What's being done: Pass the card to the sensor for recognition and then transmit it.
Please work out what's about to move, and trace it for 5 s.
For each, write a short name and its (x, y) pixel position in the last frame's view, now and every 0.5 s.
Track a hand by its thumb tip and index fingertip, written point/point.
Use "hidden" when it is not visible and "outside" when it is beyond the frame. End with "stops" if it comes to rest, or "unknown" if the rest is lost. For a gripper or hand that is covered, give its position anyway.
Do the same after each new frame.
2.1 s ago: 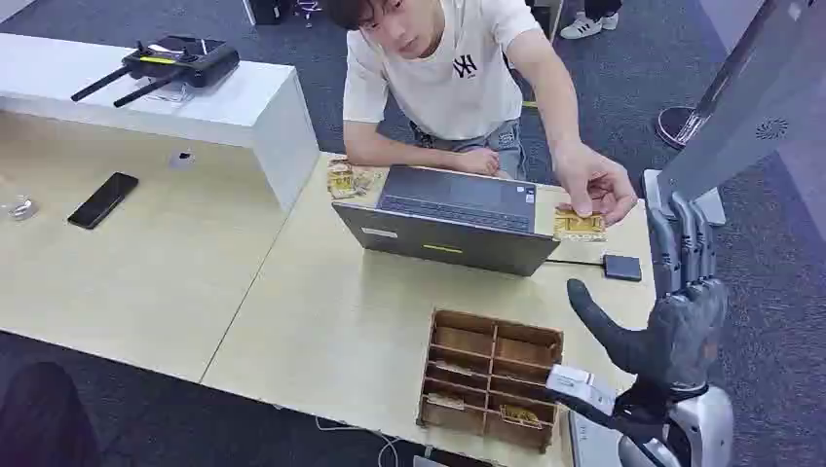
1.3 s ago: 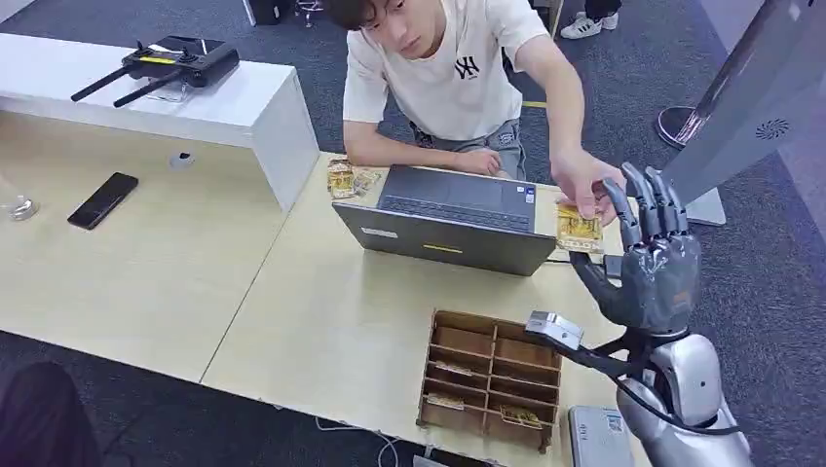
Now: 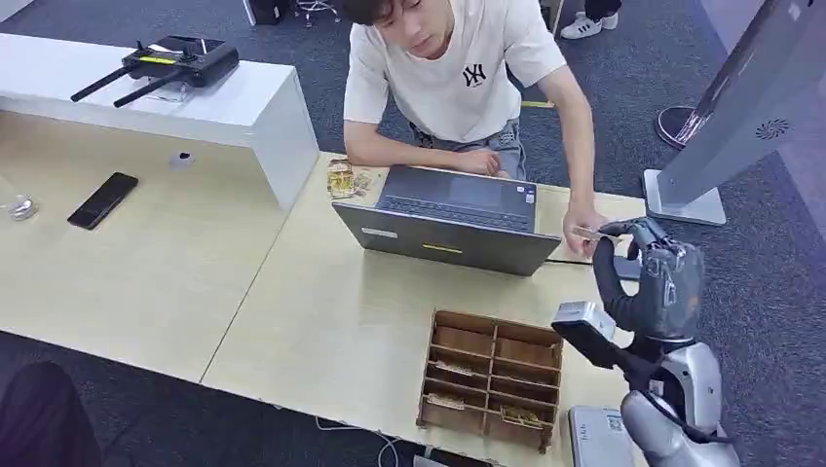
yellow hotel card: (595, 235) (623, 249) (598, 302) (589, 338) (596, 361) (613, 376) (624, 393) (612, 415) (613, 428) (614, 439) (612, 441)
robot hand: (605, 240)/(601, 230) (636, 254)/(639, 240) (611, 300)/(612, 285) (603, 334)/(599, 318) (608, 357)/(603, 341) (622, 372)/(618, 353) (631, 389)/(629, 368) (622, 407)/(618, 388) (622, 419)/(618, 400) (620, 430)/(617, 411) (619, 431)/(615, 412)

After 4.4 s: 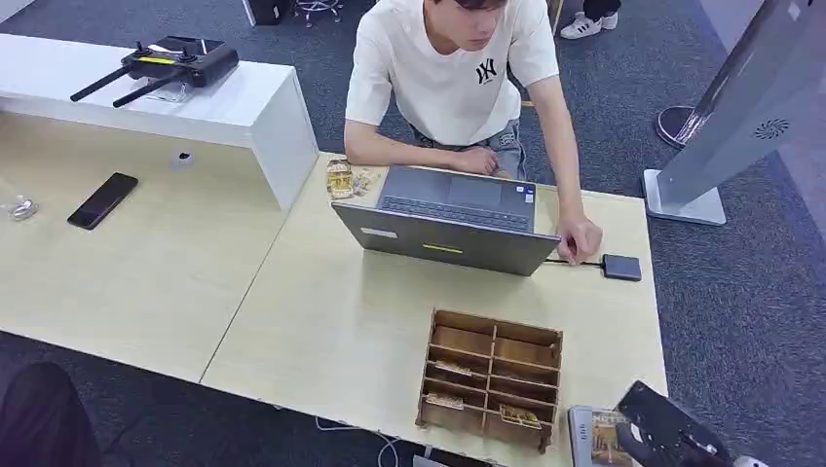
yellow hotel card: (614, 439) (613, 440) (611, 442) (609, 444) (607, 446) (606, 446) (605, 445) (596, 437) (576, 411) (557, 361) (543, 304)
yellow printed card: (518, 383) (518, 383) (518, 383) (518, 383) (518, 383) (518, 383) (518, 383) (518, 383) (517, 382) (515, 375) (514, 366)
robot hand: (621, 430)/(617, 410) (619, 431)/(616, 412) (617, 432)/(614, 413) (616, 433)/(613, 414) (612, 437)/(609, 419) (610, 436)/(608, 418) (609, 435)/(607, 417) (601, 427)/(599, 408) (586, 400)/(581, 381) (573, 351)/(570, 334) (565, 297)/(561, 280)

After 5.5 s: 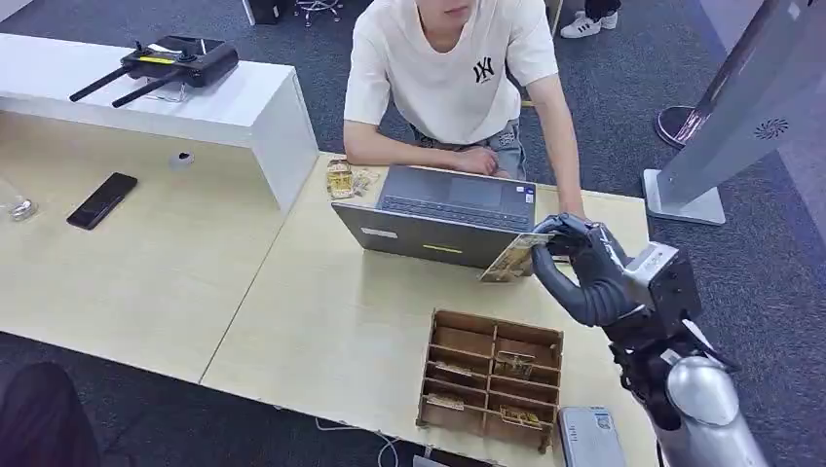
yellow hotel card: (516, 258) (489, 190) (490, 151) (492, 142) hidden hidden hidden hidden hidden (585, 256) (588, 256)
robot hand: (538, 250)/(537, 231) (511, 182)/(512, 160) (507, 145)/(512, 124) (507, 140)/(512, 118) (490, 170)/(517, 107) (472, 191)/(520, 117) (527, 203)/(525, 148) (572, 283)/(559, 204) (580, 313)/(565, 232) (588, 338)/(570, 257) (580, 340)/(574, 264)
human hand on the right: (565, 254)/(574, 262) (555, 215)/(568, 228) (514, 174)/(499, 196) (493, 159)/(477, 179) (503, 162)/(494, 178) (600, 218)/(612, 226) (568, 237)/(581, 245) (576, 248)/(591, 253) stops

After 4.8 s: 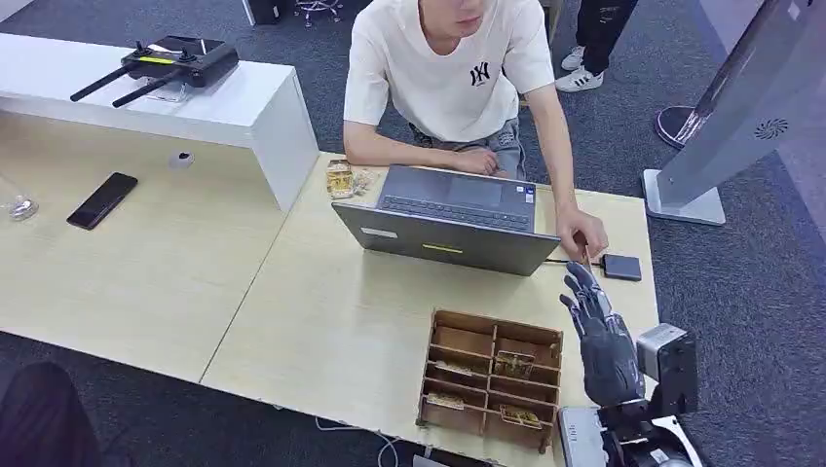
robot hand: (590, 343)/(570, 264) (564, 334)/(578, 263) (558, 358)/(599, 267) (553, 354)/(561, 309) (541, 358)/(543, 328) (534, 356)/(537, 337) (523, 362)/(522, 334) (516, 366)/(513, 330) (519, 361)/(518, 336) (517, 366)/(513, 339) (517, 368)/(512, 344)

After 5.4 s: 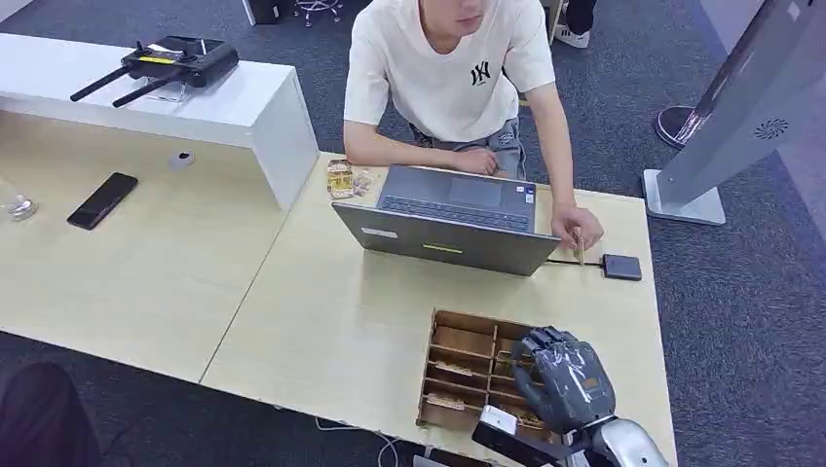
robot hand: (518, 369)/(514, 350) (520, 369)/(518, 355) (522, 369)/(519, 357) (522, 370)/(518, 350) (521, 373)/(513, 336) (526, 367)/(517, 325) (550, 337)/(550, 325) (540, 345)/(541, 333) (527, 353)/(527, 340) (535, 347)/(535, 335) (540, 343)/(540, 329)

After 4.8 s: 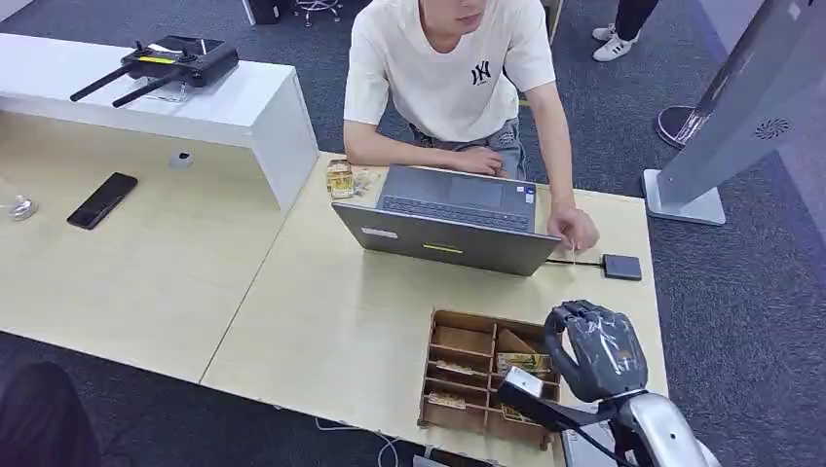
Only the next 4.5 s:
robot hand: (549, 335)/(549, 325) (528, 355)/(527, 335) (498, 372)/(498, 356) (478, 370)/(477, 356) (470, 373)/(468, 359) (464, 378)/(459, 364) (458, 385)/(446, 363) (450, 390)/(436, 366) (446, 388)/(433, 365) (447, 383)/(436, 359)

